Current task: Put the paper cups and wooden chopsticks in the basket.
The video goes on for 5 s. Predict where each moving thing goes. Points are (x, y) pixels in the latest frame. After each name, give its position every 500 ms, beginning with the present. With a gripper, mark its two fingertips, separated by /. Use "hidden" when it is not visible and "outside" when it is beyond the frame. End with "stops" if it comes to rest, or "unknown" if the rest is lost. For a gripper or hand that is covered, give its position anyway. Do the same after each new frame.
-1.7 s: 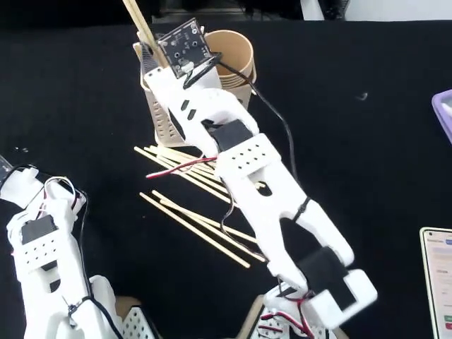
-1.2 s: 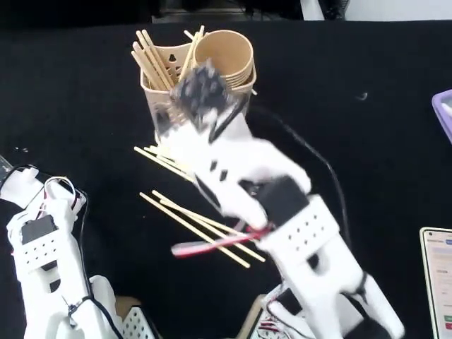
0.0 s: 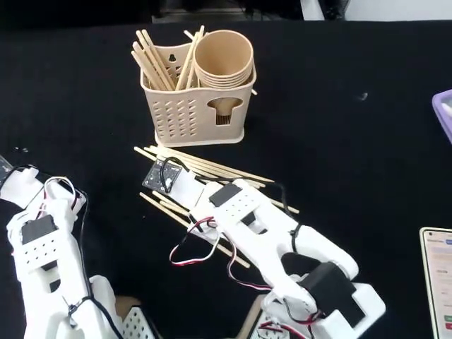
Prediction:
wooden chopstick: (208, 226) (209, 226) (209, 225) (209, 208) (194, 124) (169, 39) (156, 23) (154, 49) (157, 73) (160, 93) (160, 93)
wooden chopstick: (220, 226) (222, 226) (222, 226) (223, 211) (205, 132) (174, 47) (159, 29) (158, 51) (160, 69) (162, 83) (162, 83)
wooden chopstick: (208, 167) (208, 167) (208, 167) (208, 167) (208, 167) (208, 167) (208, 167) (208, 167) (208, 167) (207, 168) (201, 180)
wooden chopstick: (215, 165) (215, 165) (215, 165) (215, 165) (215, 165) (215, 165) (215, 165) (215, 165) (215, 165) (214, 166) (207, 180)
wooden chopstick: (211, 183) (211, 183) (211, 183) (211, 183) (211, 183) (211, 183) (211, 183) (211, 183) (211, 183) (210, 184) (207, 193)
wooden chopstick: (241, 189) (241, 189) (241, 189) (241, 189) (241, 189) (241, 189) (241, 189) (241, 189) (241, 189) (240, 191) (238, 205)
right gripper: (198, 227)/(210, 211) (200, 224)/(208, 214) (200, 221)/(205, 214) (195, 201)/(200, 196) (183, 118)/(193, 111) (159, 33)/(173, 30) (146, 17)/(159, 14) (164, 69)/(176, 60) (196, 138)/(210, 120) (220, 194)/(234, 170) (209, 200)/(219, 182)

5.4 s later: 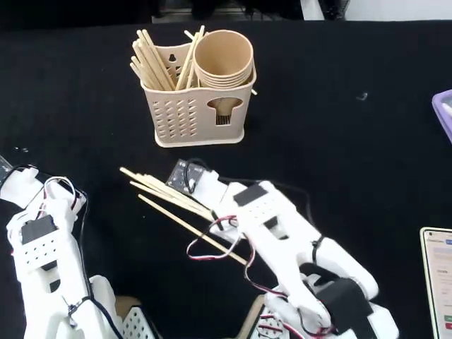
wooden chopstick: (236, 227) (236, 227) (236, 227) (236, 225) (235, 221) (235, 218) (236, 219) (236, 220) (236, 220) (237, 221) (235, 225)
right gripper: (203, 218)/(210, 206) (197, 215)/(204, 202) (189, 212)/(199, 196) (184, 210)/(194, 194) (181, 209)/(190, 195) (180, 209)/(187, 197) (180, 209)/(187, 198) (179, 208)/(186, 198) (179, 208)/(186, 198) (177, 203)/(186, 190) (171, 206)/(183, 189)

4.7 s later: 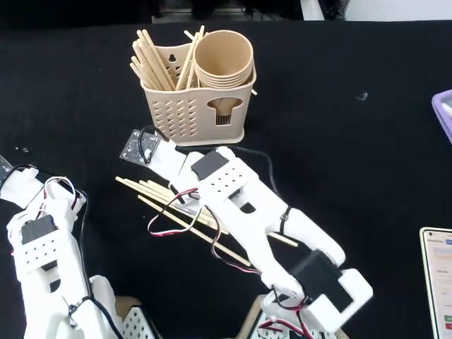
wooden chopstick: (174, 206) (174, 206) (174, 207) (174, 207) (174, 208) hidden hidden hidden (182, 213) stops
wooden chopstick: (183, 207) (184, 207) (185, 208) (185, 209) (185, 209) hidden hidden hidden (189, 213) stops
wooden chopstick: (205, 209) (205, 209) (206, 209) (206, 209) (206, 207) (204, 202) stops
wooden chopstick: (203, 211) (204, 211) (205, 211) (205, 211) (207, 208) (209, 202) stops
wooden chopstick: (238, 222) (233, 227) (231, 228) stops
right gripper: (175, 200)/(186, 184) (170, 208)/(181, 192) (171, 208)/(179, 194) (168, 209)/(180, 192) (163, 216)/(180, 190) (160, 221)/(181, 188) (163, 219)/(182, 188) (169, 215)/(183, 194) (174, 210)/(183, 200) (174, 212)/(180, 204) (174, 210)/(179, 205)

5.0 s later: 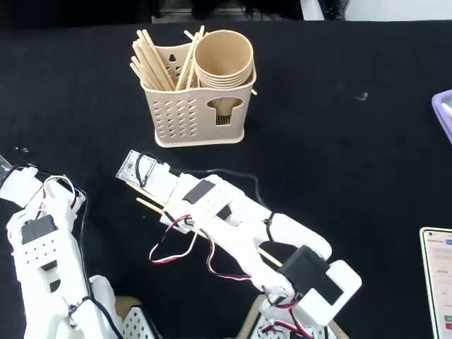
wooden chopstick: (182, 213) (177, 211) (173, 209) (171, 205) (170, 201) (163, 163) (149, 80) (146, 40) (153, 44) (171, 72) (175, 79)
wooden chopstick: (189, 213) (184, 212) (180, 211) (179, 207) (178, 203) (171, 167) (155, 86) (150, 45) (160, 48) (186, 71) (192, 76)
right gripper: (174, 210)/(179, 205) (173, 210)/(178, 205) (171, 210)/(176, 204) (168, 206)/(174, 200) (165, 200)/(171, 194) (160, 165)/(167, 159) (143, 79)/(154, 72) (129, 21)/(139, 15) (134, 27)/(151, 19) (152, 68)/(175, 56) (180, 175)/(198, 157)

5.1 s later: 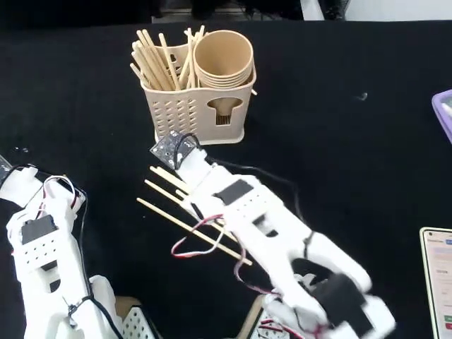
wooden chopstick: (201, 200) (201, 202) (200, 204) (199, 206) (200, 205) (201, 205) (201, 206) (201, 206) (199, 207) (198, 208) (197, 209)
wooden chopstick: (230, 229) (230, 228) (230, 228) (230, 227) (231, 222) (232, 219) (231, 213) (229, 204) stops
right gripper: (186, 200)/(202, 180) (187, 202)/(202, 183) (188, 203)/(202, 186) (189, 205)/(202, 188) (189, 203)/(198, 190) (188, 201)/(196, 191) (181, 190)/(194, 175) (182, 197)/(199, 175) (181, 202)/(200, 179) (180, 206)/(200, 181) (179, 208)/(196, 186)

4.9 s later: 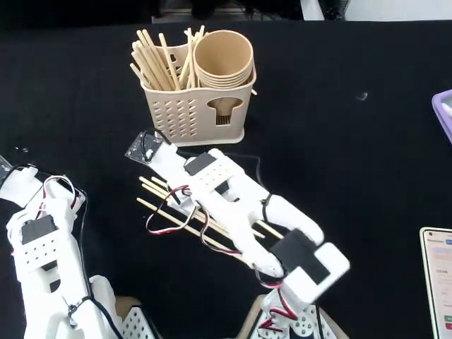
wooden chopstick: (175, 79) (175, 79) (175, 79) (175, 79) (175, 79) (175, 79) (175, 79) (171, 81) (165, 83) stops
wooden chopstick: (198, 217) (198, 215) (186, 175) (173, 135) (158, 79) (152, 38) (161, 52) (163, 81) (163, 85) stops
wooden chopstick: (197, 209) (197, 211) (189, 174) (181, 137) (165, 83) (156, 42) (171, 53) (187, 76) (192, 79) stops
right gripper: (179, 208)/(199, 183) (178, 208)/(184, 200) (168, 167)/(175, 160) (157, 127)/(166, 119) (136, 65)/(147, 57) (129, 16)/(140, 9) (145, 15)/(159, 8) (159, 55)/(178, 44) (182, 130)/(205, 115) (189, 161)/(210, 144) (196, 192)/(214, 172)

